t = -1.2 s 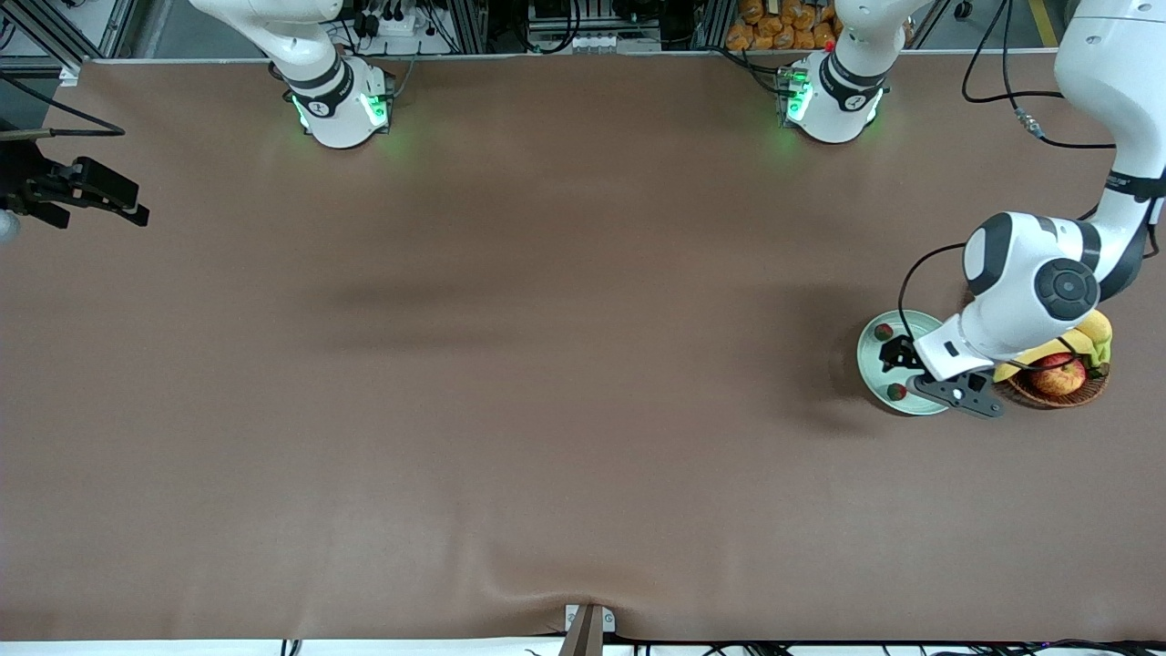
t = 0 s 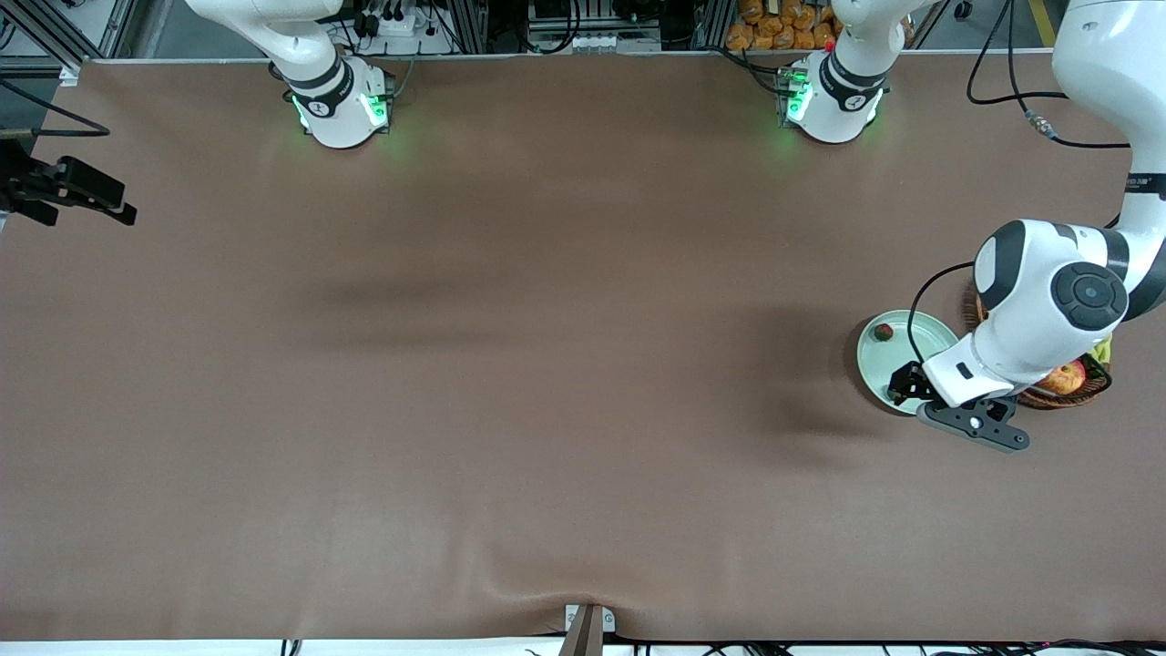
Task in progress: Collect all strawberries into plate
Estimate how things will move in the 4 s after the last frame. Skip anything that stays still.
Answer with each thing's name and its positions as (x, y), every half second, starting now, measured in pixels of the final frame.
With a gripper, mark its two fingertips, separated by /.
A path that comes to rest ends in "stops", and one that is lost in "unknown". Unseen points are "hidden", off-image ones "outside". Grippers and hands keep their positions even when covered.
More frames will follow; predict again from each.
robot's left gripper: (900, 403)/(958, 423) (901, 404)/(962, 423) (914, 398)/(980, 416) (957, 342)/(1034, 358) (981, 239)/(1064, 255) (1002, 227)/(1085, 235) (997, 257)/(1074, 259) (989, 260)/(1064, 257) (988, 260)/(1063, 257)

